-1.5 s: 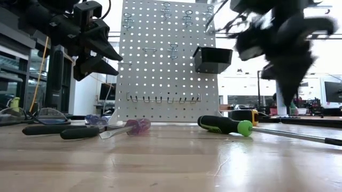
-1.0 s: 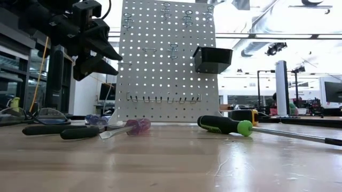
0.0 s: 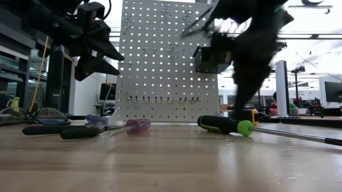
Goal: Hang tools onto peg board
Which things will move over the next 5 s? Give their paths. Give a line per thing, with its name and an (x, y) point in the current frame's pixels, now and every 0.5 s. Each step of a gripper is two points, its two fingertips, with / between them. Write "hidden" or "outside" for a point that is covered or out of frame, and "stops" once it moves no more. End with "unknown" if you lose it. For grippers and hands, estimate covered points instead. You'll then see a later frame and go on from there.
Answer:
green and black screwdriver: (262, 130) (259, 128) (257, 126) (255, 125) (255, 125) (255, 125) (255, 125) (255, 125) (255, 125) (248, 125) (246, 125)
small metal nut: hidden hidden hidden hidden hidden hidden hidden hidden (201, 125) (197, 126) (191, 126)
robot's right gripper: (236, 113)/(236, 114) (210, 114)/(210, 115) (229, 123)/(218, 119) (250, 127)/(238, 123) (245, 129)/(237, 126) (238, 132)/(235, 131) (227, 118)/(219, 117) (221, 127)/(208, 122) (212, 134)/(199, 128) (205, 138)/(191, 133) (196, 138)/(187, 133)

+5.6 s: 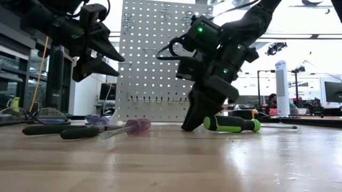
robot's left gripper: (119, 74)/(123, 62) (119, 74)/(123, 62) (119, 74)/(123, 62) (119, 74)/(123, 62) (119, 74)/(123, 62) (119, 73)/(123, 61) (119, 73)/(122, 61) (118, 73)/(122, 60) (118, 73)/(122, 60) (125, 61)/(127, 47) outside
robot's right gripper: (189, 135)/(187, 134) (193, 137)/(191, 135) (183, 91)/(183, 92) (202, 29)/(204, 30) (209, 41)/(213, 43) (307, 4)/(296, 21) outside outside outside (264, 35)/(265, 36) (213, 34)/(214, 35)

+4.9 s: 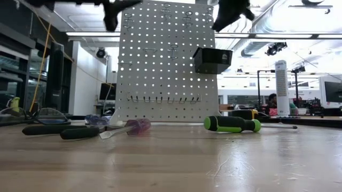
green and black screwdriver: (246, 125) (246, 125) (245, 125) (245, 125) (239, 100) (215, 2) (219, 1) (215, 1) (212, 2) (211, 5) (212, 9)
robot's left gripper: (142, 0)/outside outside (128, 23)/(129, 13) (131, 35)/(133, 25) (132, 33)/(135, 23) outside outside outside outside outside outside
robot's right gripper: (214, 31)/(216, 32) (204, 30)/(210, 35) (247, 39)/(240, 51) (245, 110)/(232, 109) (245, 139)/(239, 137) outside outside outside outside outside outside

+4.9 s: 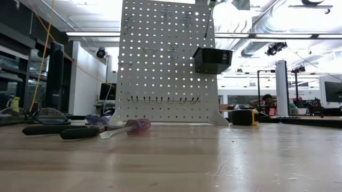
blue-handled screwdriver: (96, 121) (96, 121) (96, 121) (93, 121) (90, 121) (83, 82) (91, 50) (109, 26) (127, 1) (128, 3) (131, 5)
robot's left gripper: outside (95, 44)/(102, 37) (80, 107)/(93, 102) (91, 116)/(103, 112) (87, 128)/(99, 125) (86, 111)/(92, 109) outside outside outside outside outside

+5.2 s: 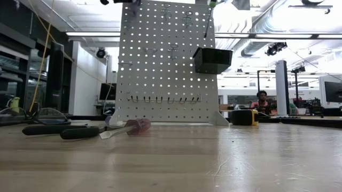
blue-handled screwdriver: (131, 6) (128, 13) (127, 13) (128, 13) (128, 13) hidden hidden (128, 13) stops
red-handled flathead screwdriver: (127, 129) (127, 129) (127, 129) (127, 129) (127, 129) (123, 129) (115, 99) hidden hidden (168, 1) (168, 3)
robot's left gripper: outside outside outside (127, 54)/(136, 44) (139, 102)/(156, 92) (130, 135)/(149, 132) (137, 126)/(143, 124) outside outside outside outside

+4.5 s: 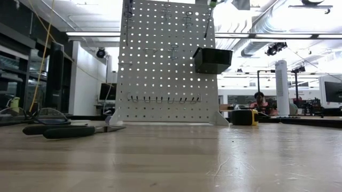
red-handled flathead screwdriver: (168, 1) (168, 3) (168, 5) (168, 7) (168, 7) (168, 7) (169, 8) stops
purple and white tool: (108, 120) (108, 120) (108, 120) (108, 120) (108, 120) (108, 120) (108, 120) (107, 120) (104, 120) (98, 119) (88, 111)
robot's left gripper: outside outside outside outside (77, 72)/(92, 66) (85, 101)/(100, 97) (95, 118)/(110, 114) (105, 119)/(118, 114) (97, 121)/(110, 120) (97, 123)/(101, 123) (73, 108)/(77, 107)

